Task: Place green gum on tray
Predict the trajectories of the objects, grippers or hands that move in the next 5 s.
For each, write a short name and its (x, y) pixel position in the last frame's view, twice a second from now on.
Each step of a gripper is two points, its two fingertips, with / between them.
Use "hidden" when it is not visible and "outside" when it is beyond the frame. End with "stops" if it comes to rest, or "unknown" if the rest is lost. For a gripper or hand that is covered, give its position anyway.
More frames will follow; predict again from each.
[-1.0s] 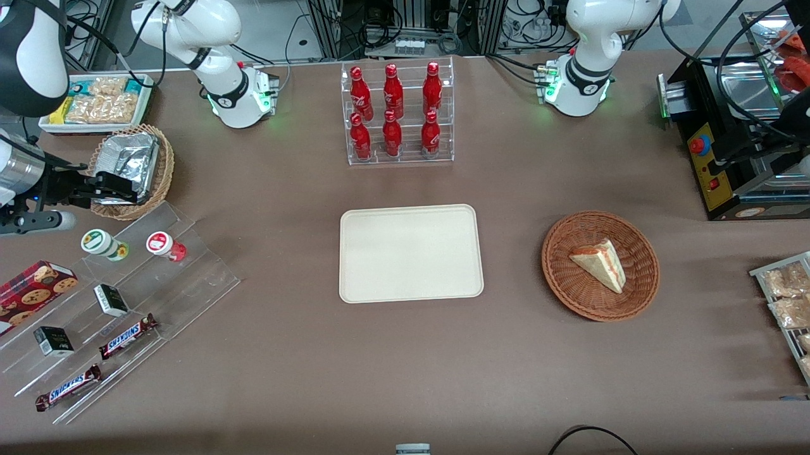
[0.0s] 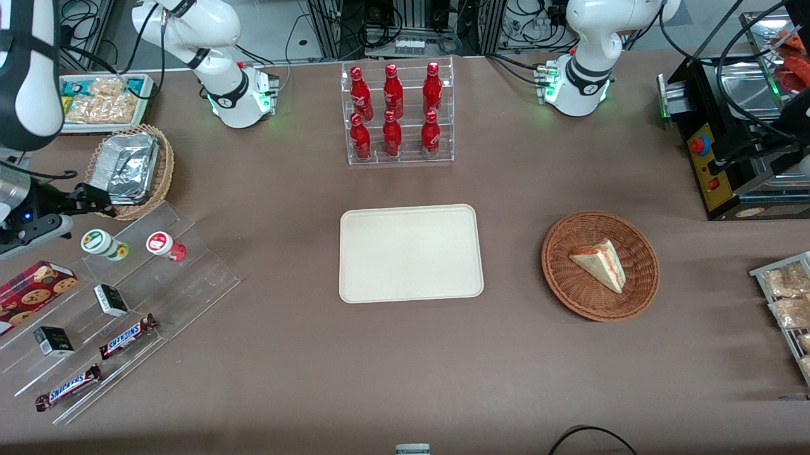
green gum bottle with white lid: (104, 245) (104, 245) (104, 245) (104, 245) (102, 246) (120, 248) (162, 250) hidden hidden hidden hidden
gripper: (72, 234)/(113, 215) (61, 257)/(96, 229) (67, 259)/(101, 232) (80, 258)/(113, 233) (92, 254)/(111, 238) (92, 256)/(113, 238) (174, 257)/(196, 242) (267, 241)/(290, 231) (351, 236)/(373, 232) (386, 242)/(407, 240) (388, 246)/(409, 245)

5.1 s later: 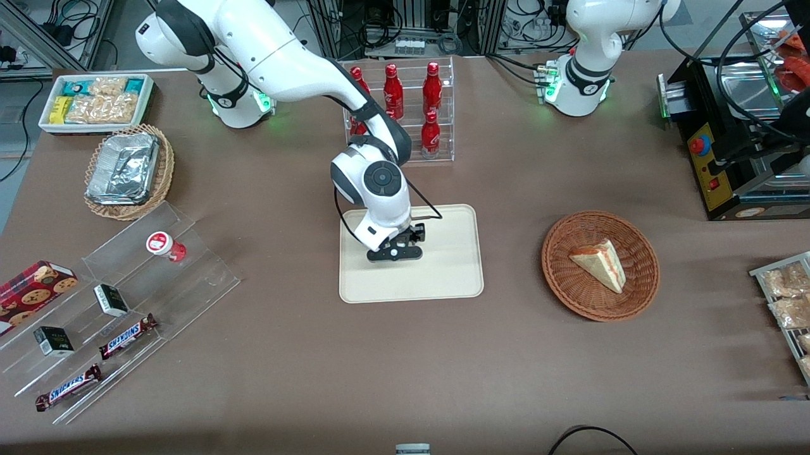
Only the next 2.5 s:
gripper: (386, 247)/(412, 245) (384, 248)/(417, 244) (380, 247)/(414, 240) (332, 236)/(369, 226) (253, 251)/(295, 244) (170, 256)/(213, 255)

